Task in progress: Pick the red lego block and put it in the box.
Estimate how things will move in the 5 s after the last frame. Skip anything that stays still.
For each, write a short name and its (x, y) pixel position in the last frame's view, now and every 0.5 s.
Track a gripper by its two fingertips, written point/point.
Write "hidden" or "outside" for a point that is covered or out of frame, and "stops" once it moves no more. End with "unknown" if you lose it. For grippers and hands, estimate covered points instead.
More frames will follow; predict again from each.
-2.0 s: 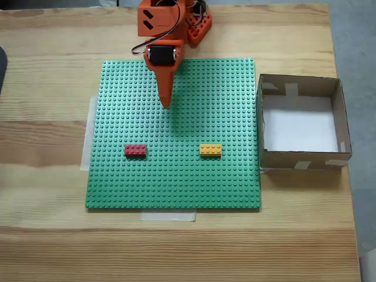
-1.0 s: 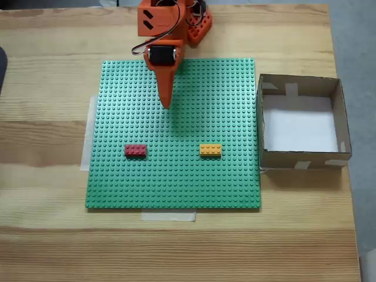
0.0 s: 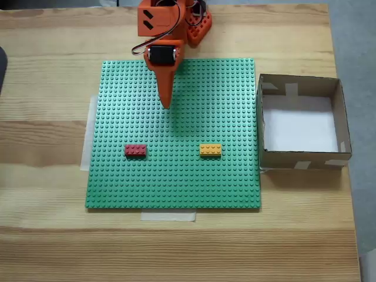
orange gripper: (166, 107)/(167, 106) (166, 107)/(167, 106) (166, 107)/(167, 106) (166, 107)/(167, 106) (166, 107)/(167, 106) (166, 107)/(167, 106) (166, 107)/(167, 106) (167, 108)/(168, 106) (166, 106)/(167, 104) (163, 101)/(164, 99) (156, 97)/(157, 95)

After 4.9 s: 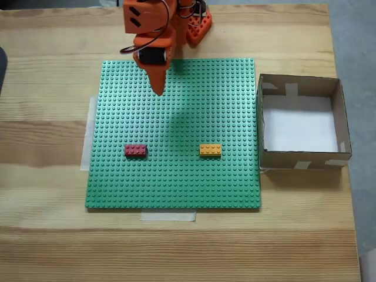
red lego block: (136, 150) (136, 150) (136, 150) (136, 150) (136, 150) (136, 150) (136, 150) (136, 150) (136, 150) (135, 146) (133, 142)
orange gripper: (159, 95)/(160, 93) (144, 105)/(145, 102) (133, 126)/(135, 114) (129, 150)/(133, 132) (132, 156)/(135, 139) (134, 161)/(137, 144) (135, 162)/(137, 146) (135, 161)/(137, 146) (135, 159)/(136, 146) (134, 155)/(135, 142) (133, 150)/(134, 137)

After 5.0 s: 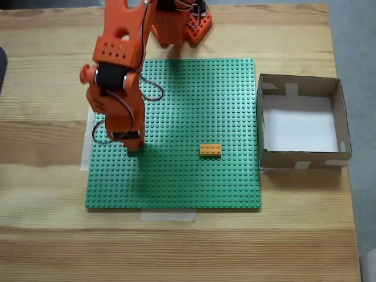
red lego block: (133, 142) (159, 119) (198, 110) (243, 107) (288, 104) (297, 116) (301, 119) (304, 121) (307, 131) (311, 134) (312, 135)
orange gripper: (133, 150)/(134, 137) (162, 125)/(160, 115) (202, 115)/(198, 106) (250, 111)/(243, 103) (297, 106)/(287, 100) (305, 119)/(296, 112) (309, 122)/(300, 114) (311, 123)/(303, 116) (315, 133)/(306, 126) (324, 127)/(313, 120) (309, 116)/(302, 111)

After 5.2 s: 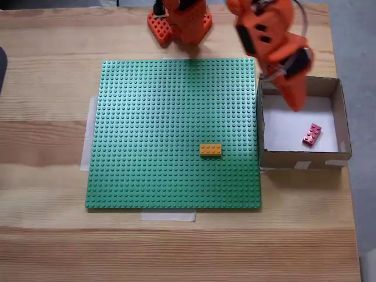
orange gripper: (297, 110)/(293, 107) (223, 103)/(223, 101) (194, 89)/(194, 88) (184, 88)/(184, 87) (174, 88)/(175, 86) (166, 89)/(167, 87) (166, 98)/(167, 96) (166, 107)/(167, 106) stops

